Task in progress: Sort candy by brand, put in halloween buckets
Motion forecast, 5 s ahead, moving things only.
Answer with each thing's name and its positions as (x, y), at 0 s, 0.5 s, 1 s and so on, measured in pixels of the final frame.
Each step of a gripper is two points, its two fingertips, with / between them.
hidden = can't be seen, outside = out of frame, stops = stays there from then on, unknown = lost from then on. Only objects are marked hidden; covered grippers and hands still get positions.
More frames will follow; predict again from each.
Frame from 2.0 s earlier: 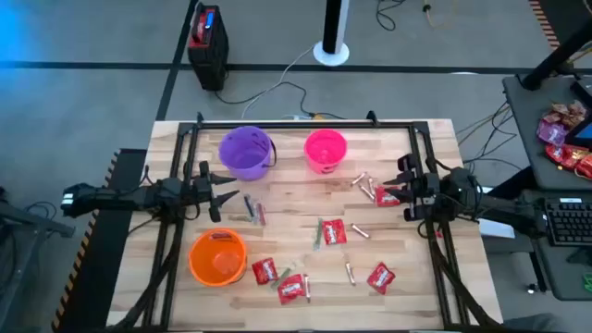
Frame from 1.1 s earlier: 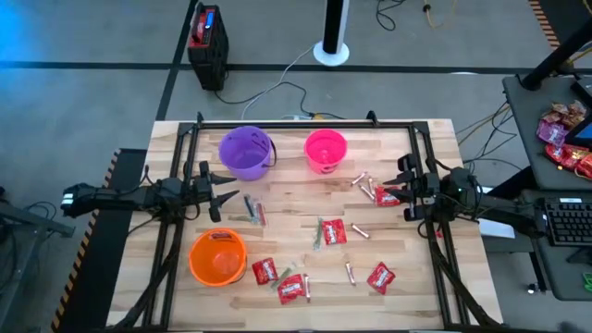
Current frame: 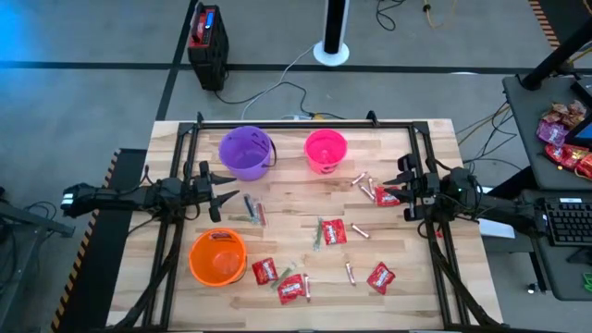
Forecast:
robot's left gripper: (237, 181)/(239, 191) (237, 181)/(239, 191) (237, 181)/(239, 191) (235, 175)/(235, 182) (234, 174)/(233, 181) (246, 178)/(248, 188) (253, 184)/(254, 190) (253, 185)/(254, 189) (255, 180)/(257, 189) stops
robot's right gripper: (380, 189)/(379, 185) (380, 189)/(379, 185) (380, 189)/(379, 185) (380, 176)/(379, 174) (372, 176)/(372, 174) (348, 187)/(348, 184) (330, 218)/(329, 214) (317, 233)/(314, 227) (321, 242)/(316, 234) (319, 239)/(318, 237) (307, 231)/(307, 231)

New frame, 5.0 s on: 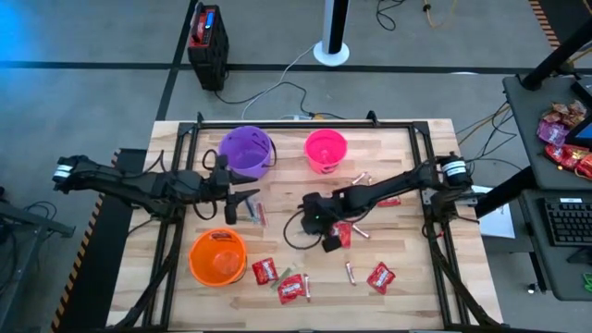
red candy packet: (339, 235) (339, 235) (339, 235) (339, 235) (339, 235) (339, 235) (339, 235) (338, 234) (327, 234) (316, 233) (305, 240)
robot's left gripper: (258, 181)/(259, 189) (251, 173)/(253, 182) (254, 176)/(256, 185) (255, 176)/(256, 185) (257, 178)/(259, 187) (262, 180)/(263, 189) (262, 179)/(264, 188) (263, 179)/(264, 187) (271, 189)/(272, 197) (283, 206)/(284, 215) (294, 225)/(292, 239)
robot's right gripper: (307, 231)/(307, 231) (291, 185)/(291, 185) (318, 139)/(318, 138) (320, 138)/(324, 136) (312, 183)/(314, 175) (344, 234)/(344, 225) (340, 239)/(340, 230) (337, 235)/(337, 234) (326, 234)/(326, 234) (316, 233)/(316, 233) (305, 241)/(305, 241)

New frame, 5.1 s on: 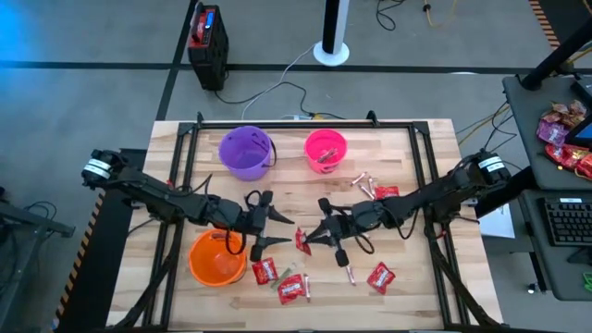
red candy packet: (302, 241) (299, 243) (297, 244) (287, 237) (260, 206) (238, 158) (240, 142) hidden (243, 162) stops
robot's left gripper: (294, 224)/(292, 240) (300, 233)/(296, 248) (298, 240)/(298, 241) (287, 237)/(287, 237) (254, 198)/(254, 198) (232, 155)/(232, 155) (234, 145)/(234, 145) (233, 138)/(237, 146) (248, 152)/(251, 160) (250, 175)/(251, 184) (251, 175)/(251, 184)
robot's right gripper: (303, 241)/(303, 241) (299, 240)/(299, 240) (299, 240)/(299, 239) (300, 239)/(298, 234) (304, 221)/(304, 210) (306, 212)/(307, 202) (308, 206)/(309, 196) (312, 202)/(314, 192) (350, 201)/(355, 193) (364, 195)/(369, 188) (363, 193)/(367, 188)

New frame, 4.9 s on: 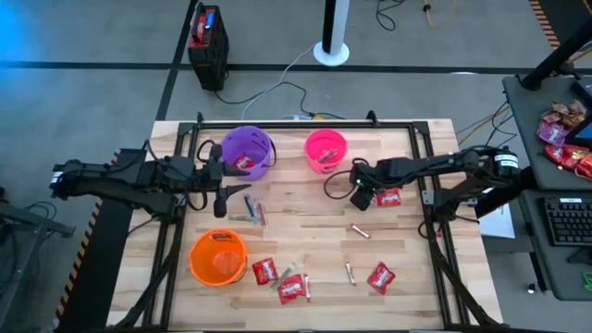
pink and white candy roll: hidden hidden hidden (297, 184) (278, 183) (266, 182) (263, 181) (243, 184) (218, 201) (219, 227) (215, 232)
robot's left gripper: (250, 175)/(251, 184) (252, 175)/(253, 184) (249, 180)/(250, 189) (249, 181)/(249, 190) (258, 176)/(259, 191) (269, 176)/(271, 189) (272, 183)/(272, 185) (244, 188)/(244, 190) (215, 216)/(215, 217) (209, 241)/(209, 242) (197, 234)/(197, 236)
robot's right gripper: (361, 191)/(366, 185) (362, 194)/(364, 192) (329, 192)/(329, 191) (292, 180)/(292, 179) (269, 183)/(268, 182) (267, 184)/(266, 183) (265, 181)/(263, 177) (280, 169)/(280, 158) (309, 113)/(314, 104) (314, 116)/(319, 110) (319, 114)/(326, 110)

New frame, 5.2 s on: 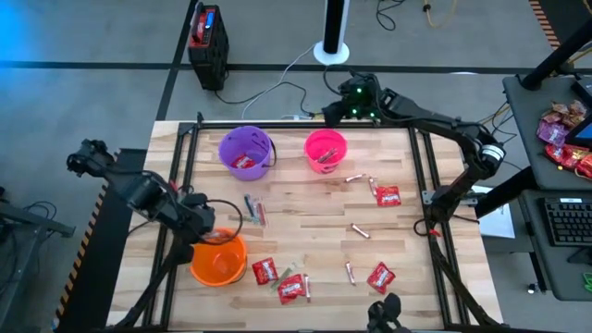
pink and white candy roll: (214, 234) hidden hidden (227, 263) stops
pink and white candy roll: (360, 230) (360, 230) (360, 230) (360, 230) (360, 230) (360, 230) (352, 227) (342, 223) (324, 212) (298, 191) (293, 186)
robot's left gripper: (206, 240)/(206, 242) (214, 256)/(214, 259) (205, 249)/(205, 255) (223, 171)/(224, 175) (259, 146)/(259, 148) (269, 129)/(269, 131) (264, 147)/(264, 149) (265, 170)/(265, 172) (284, 188)/(283, 192) (293, 184)/(290, 194) (294, 180)/(292, 190)
robot's right gripper: (323, 108)/(331, 104) (328, 90)/(335, 84) (328, 90)/(336, 84) (329, 136)/(334, 132) (364, 193)/(368, 185) (363, 227)/(365, 219) (360, 237)/(362, 228) (356, 235)/(357, 234) (321, 210)/(321, 209) (296, 192)/(296, 191) (293, 186)/(293, 185)

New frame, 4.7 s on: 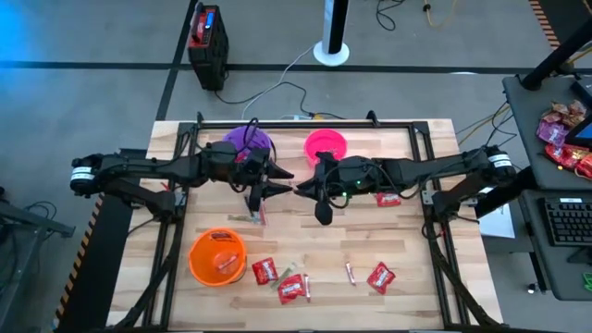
pink and white candy roll: (294, 188) (292, 184) (284, 186) (277, 188) hidden hidden hidden (217, 263) stops
green candy stick: (282, 277) (282, 277) (282, 277) (282, 277) (282, 277) (282, 277) (282, 277) (282, 277) (282, 277) (279, 272) (284, 250)
red candy packet: (265, 271) (265, 271) (265, 271) (265, 271) (265, 271) (265, 271) (265, 271) (265, 271) (265, 271) (261, 265) (255, 256)
robot's left gripper: (293, 177)/(292, 188) (297, 179)/(296, 187) (297, 183)/(297, 184) (258, 200)/(258, 201) (217, 249)/(217, 250) (224, 254)/(224, 258) (227, 248)/(227, 258) (230, 188)/(232, 198) (223, 172)/(226, 182) (230, 179)/(233, 189) (228, 178)/(231, 188)
robot's right gripper: (296, 190)/(296, 188) (293, 186)/(293, 184) (294, 188)/(295, 183) (299, 188)/(302, 176) (304, 186)/(308, 174) (309, 186)/(313, 175) (313, 200)/(315, 189) (298, 246)/(294, 233) (291, 277)/(286, 265) (285, 271)/(282, 264) (287, 260)/(287, 260)

